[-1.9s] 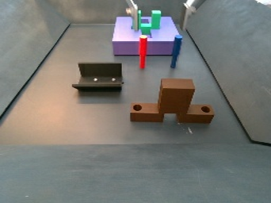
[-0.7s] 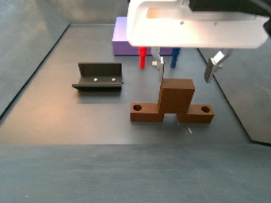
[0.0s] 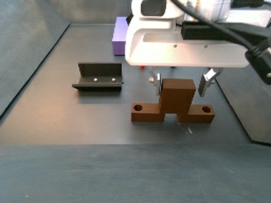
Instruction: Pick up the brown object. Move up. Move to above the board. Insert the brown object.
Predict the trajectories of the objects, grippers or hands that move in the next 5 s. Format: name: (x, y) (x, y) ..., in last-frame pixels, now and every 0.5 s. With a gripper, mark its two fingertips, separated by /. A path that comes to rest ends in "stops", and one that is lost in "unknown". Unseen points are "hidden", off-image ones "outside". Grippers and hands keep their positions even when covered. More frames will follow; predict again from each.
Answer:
brown T-shaped block with two holes: (174, 104) (175, 103) (178, 102) (179, 102) (181, 103) (186, 86) (202, 27) (197, 1) hidden hidden hidden
gripper: (157, 92)/(198, 94) (163, 95)/(188, 95) (168, 92)/(186, 93) (171, 94)/(189, 94) (171, 94)/(189, 95) (175, 77)/(195, 77) (193, 1)/(221, 1) outside outside outside outside

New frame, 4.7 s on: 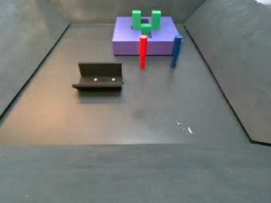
brown T-shaped block with two holes: hidden hidden hidden hidden hidden (141, 0) (141, 1) (142, 2) (144, 4) (147, 5) (150, 7)

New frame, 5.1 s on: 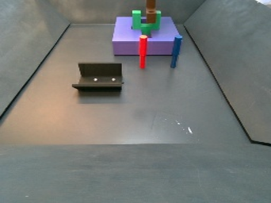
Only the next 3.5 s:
brown T-shaped block with two holes: (151, 8) (149, 14) (148, 16) (147, 20) (147, 21) (146, 22) (146, 23) (146, 26)
gripper: outside outside/(148, 1) outside/(146, 1) (147, 5)/(147, 8) (146, 6)/(146, 9) (145, 6)/(145, 9) (143, 7)/(144, 10) (144, 12)/(144, 15)

